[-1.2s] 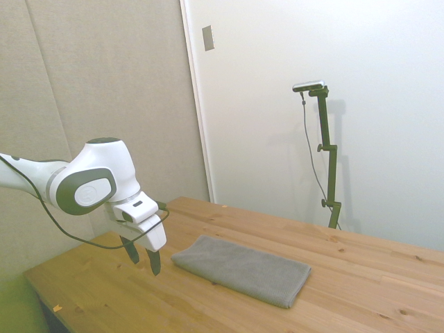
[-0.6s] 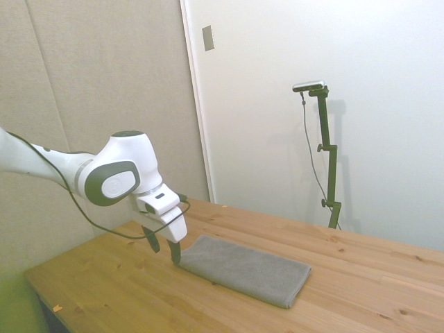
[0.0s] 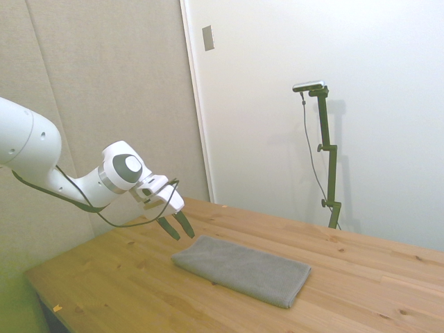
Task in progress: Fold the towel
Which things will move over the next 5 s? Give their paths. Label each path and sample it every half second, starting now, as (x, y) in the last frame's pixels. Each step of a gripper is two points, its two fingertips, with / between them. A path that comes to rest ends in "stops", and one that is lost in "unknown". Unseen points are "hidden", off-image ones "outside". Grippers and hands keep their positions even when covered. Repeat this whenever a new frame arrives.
gray towel: (242, 269) (242, 269) (242, 269) (242, 269) (242, 269) (242, 269) (242, 268) (241, 266) (244, 264) (260, 260) (286, 271)
gripper: (192, 234)/(179, 237) (190, 236)/(183, 242) (193, 239)/(187, 245) (200, 242)/(193, 249) (202, 242)/(194, 249) (201, 244)/(193, 250) (197, 248)/(193, 251) (195, 246)/(195, 246) (208, 225)/(208, 225) (251, 216)/(251, 216) (296, 242)/(296, 241)

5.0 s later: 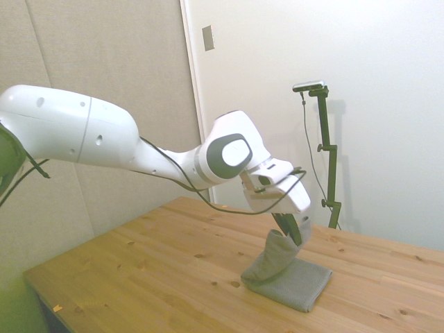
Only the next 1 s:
gray towel: (286, 271) (295, 277) (296, 278)
gripper: (296, 242)/(296, 241) (315, 253)/(315, 253) (322, 248)/(315, 246)

